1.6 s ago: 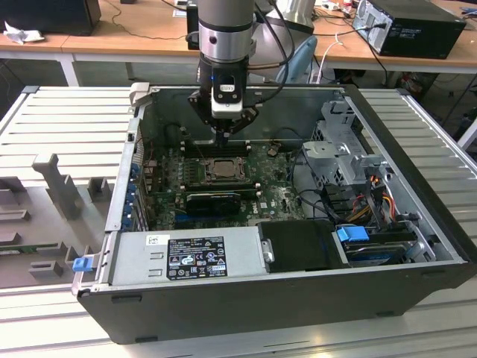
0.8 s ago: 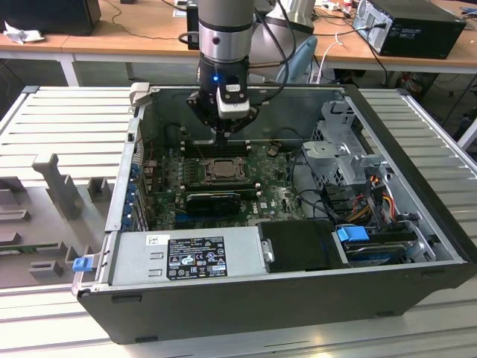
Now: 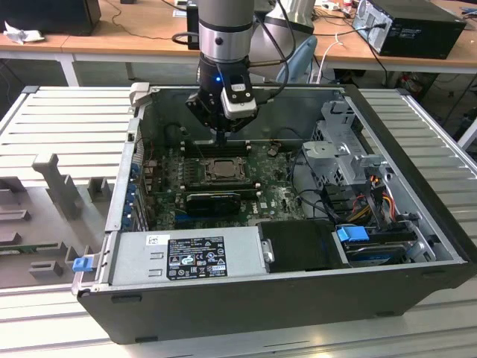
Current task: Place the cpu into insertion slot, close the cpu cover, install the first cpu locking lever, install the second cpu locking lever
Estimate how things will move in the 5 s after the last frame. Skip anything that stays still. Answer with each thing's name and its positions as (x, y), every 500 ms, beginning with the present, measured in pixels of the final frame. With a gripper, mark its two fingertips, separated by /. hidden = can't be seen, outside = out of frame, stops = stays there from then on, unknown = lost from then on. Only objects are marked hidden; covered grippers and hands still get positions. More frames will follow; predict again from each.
gripper: (221, 146)/(221, 146) (221, 146)/(221, 146) (222, 146)/(221, 146) (221, 146)/(221, 146) (221, 146)/(220, 146) (215, 146)/(215, 146) (213, 146)/(213, 147) (212, 146)/(212, 147) (210, 147)/(210, 147) (207, 147)/(207, 147) (203, 147)/(203, 147)

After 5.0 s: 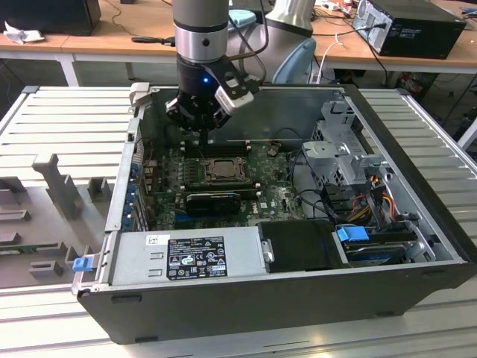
gripper: (203, 147)/(203, 147) (190, 147)/(190, 147) (184, 147)/(184, 147) (184, 143)/(184, 143) (189, 143)/(188, 143) (190, 143)/(189, 143) (191, 143)/(191, 143) (193, 143)/(193, 143) (195, 143)/(195, 143) (198, 143)/(198, 143) (202, 143)/(201, 143)

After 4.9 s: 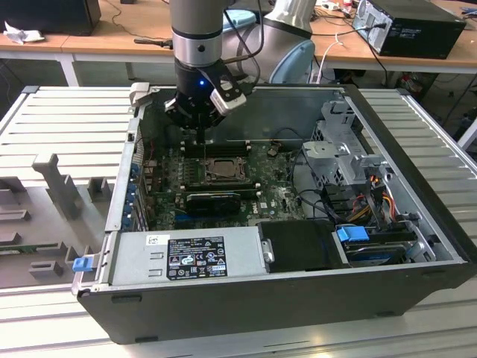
metal CPU locking lever: (205, 148) (212, 150) (218, 152) stops
gripper: (201, 143)/(201, 143) (206, 144)/(205, 144) (209, 144)/(209, 144) (212, 144)/(212, 144) (216, 144)/(216, 144) (217, 145)/(216, 145) (217, 146)/(217, 146) (220, 146)/(219, 146) stops

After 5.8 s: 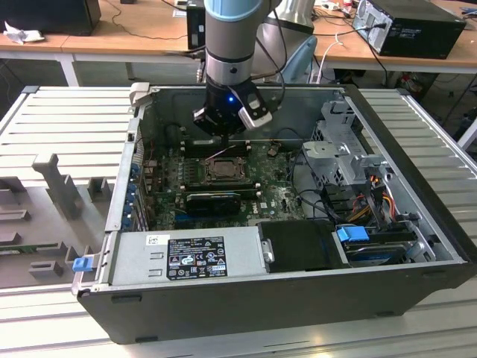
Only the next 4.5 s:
gripper: (224, 148)/(223, 148) (226, 149)/(225, 149) (228, 151)/(228, 151) (229, 152)/(229, 152) (229, 154)/(229, 154) (230, 157)/(230, 157) (231, 158)/(230, 158) (230, 158)/(230, 158) (231, 157)/(230, 157) (231, 153)/(231, 153)

